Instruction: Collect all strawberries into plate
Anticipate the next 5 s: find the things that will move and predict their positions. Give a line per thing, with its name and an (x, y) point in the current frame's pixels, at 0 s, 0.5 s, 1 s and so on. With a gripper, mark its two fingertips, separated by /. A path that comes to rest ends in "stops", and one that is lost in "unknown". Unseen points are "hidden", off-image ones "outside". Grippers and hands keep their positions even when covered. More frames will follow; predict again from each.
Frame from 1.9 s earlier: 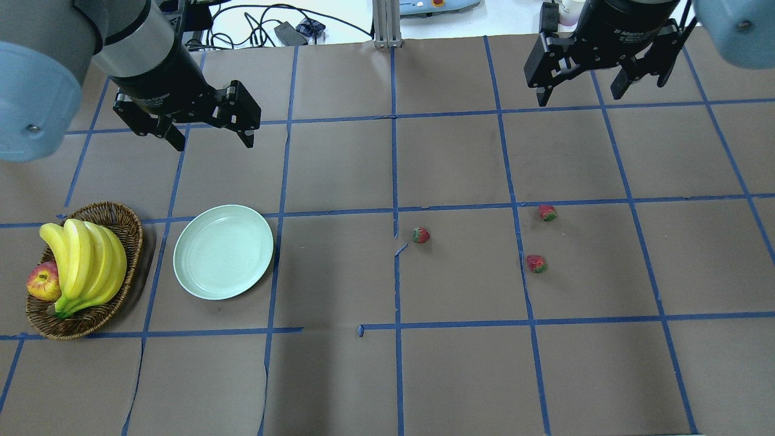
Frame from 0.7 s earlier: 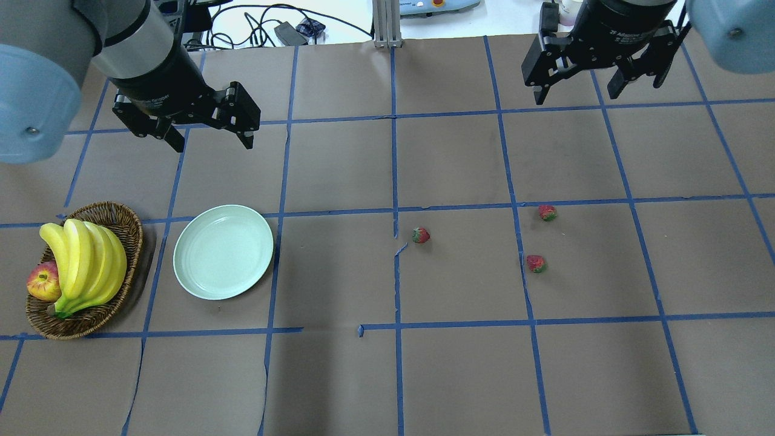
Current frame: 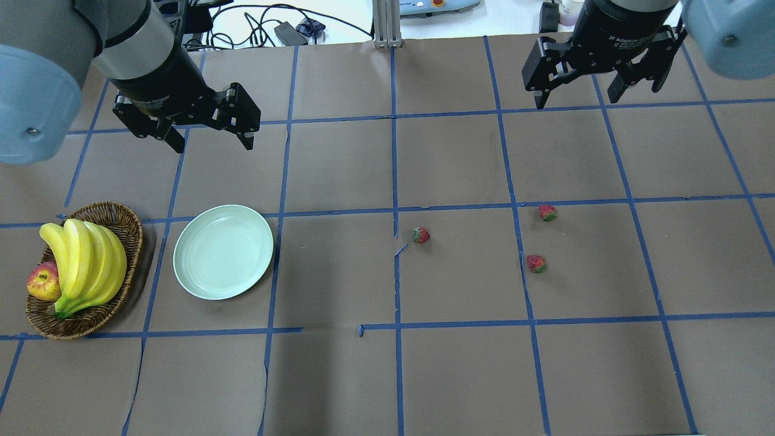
red strawberry: (547, 213) (547, 213) (547, 213) (547, 213) (547, 213) (547, 213) (518, 195) (442, 216) (369, 261) (370, 305) (371, 311)
robot's right gripper: (540, 103)/(608, 98) (531, 136)/(592, 130) (540, 190)/(592, 187) (538, 219)/(584, 222) (529, 214)/(572, 214) (534, 214)/(562, 214) (526, 191)/(541, 192) (426, 206)/(441, 210) (354, 257)/(370, 262) (341, 255)/(384, 266) (432, 221)/(477, 226)

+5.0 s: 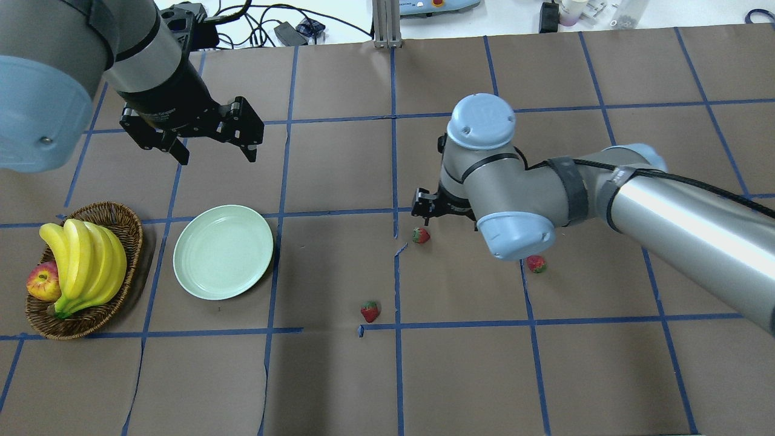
red strawberry: (536, 263) (536, 263) (537, 263) (530, 251) (466, 224) (380, 234) (339, 258) (333, 264) stops
robot's right gripper: (428, 221)/(473, 226) (514, 237)/(560, 235) (524, 265)/(567, 264) (523, 258)/(539, 258) (459, 211)/(474, 216) (361, 234)/(376, 240) (331, 256)/(345, 262) (337, 239)/(375, 252) (400, 225)/(444, 234) (409, 229)/(452, 235) (408, 233)/(444, 239)

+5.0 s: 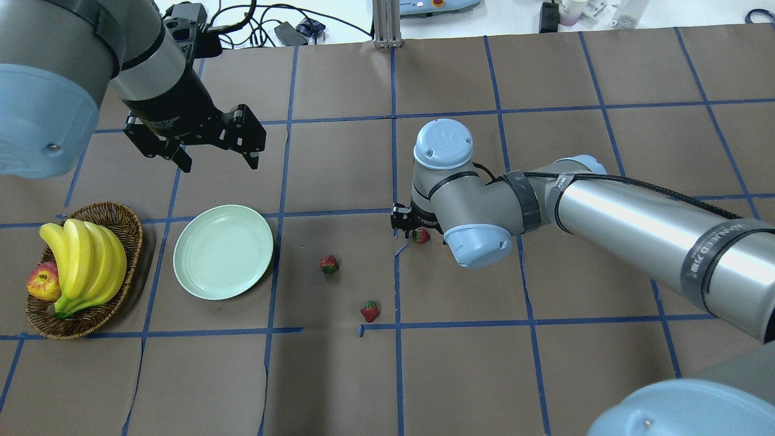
red strawberry: (420, 235) (393, 236) (367, 236) (362, 245) (363, 254) stops
robot's left gripper: (192, 168)/(253, 164) (192, 169)/(254, 164) (192, 168)/(253, 164) (192, 168)/(253, 164) (191, 166)/(253, 163) (191, 166)/(252, 162) (191, 166)/(253, 162) (191, 167)/(253, 163) (191, 167)/(253, 164) (210, 183)/(268, 177) (270, 230)/(320, 224)
robot's right gripper: (408, 233)/(445, 239) (409, 233)/(425, 237) (364, 231)/(380, 236) (351, 249)/(370, 255) (400, 228)/(446, 235) (506, 171)/(562, 173) (551, 105)/(618, 106) (553, 100)/(622, 101) (554, 110)/(622, 110) stops

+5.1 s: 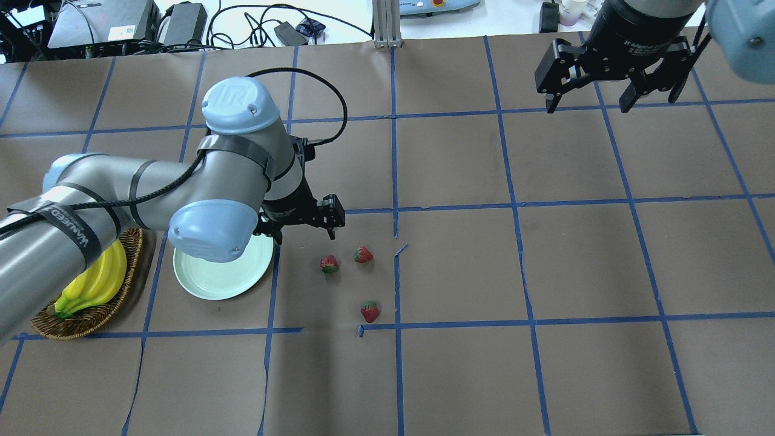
red strawberry: (329, 264) (329, 264) (328, 265) (314, 249) (278, 241) (228, 267) (198, 276) (191, 265) stops
red strawberry: (363, 254) (363, 254) (363, 254) (363, 254) (363, 254) (363, 254) (363, 254) (363, 254) (365, 253) (340, 253) (304, 254)
robot's left gripper: (281, 240)/(330, 234) (304, 269)/(345, 265) (313, 273)/(344, 270) (318, 262)/(333, 261) (257, 242)/(273, 243) (211, 268)/(232, 267) (237, 248)/(283, 244) (326, 250)/(367, 237) (351, 259)/(377, 251) (342, 245)/(359, 242) (251, 242)/(269, 241)

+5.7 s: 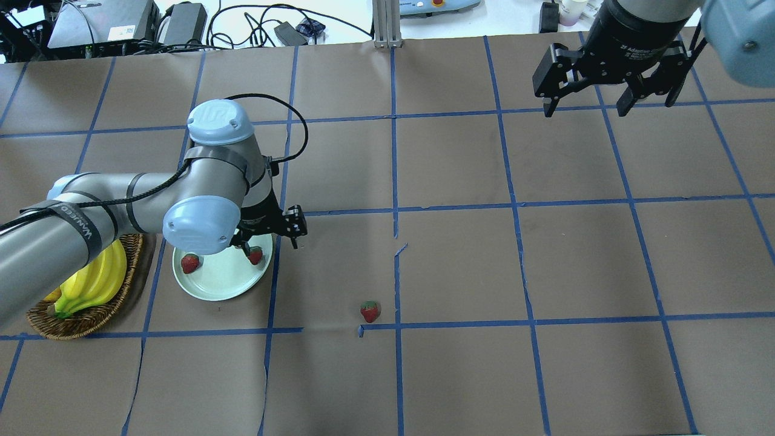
red strawberry: (371, 311) (371, 311) (371, 311) (369, 311) (351, 296) (280, 263) (237, 255) (246, 267) stops
robot's left gripper: (252, 254)/(292, 247) (334, 281)/(377, 271) (351, 305)/(386, 299) (358, 311)/(376, 308) (352, 297)/(368, 295) (275, 259)/(291, 257) (211, 248)/(229, 246) (186, 197)/(235, 194) (209, 160)/(267, 160) (197, 175)/(258, 176) (188, 139)/(251, 139)

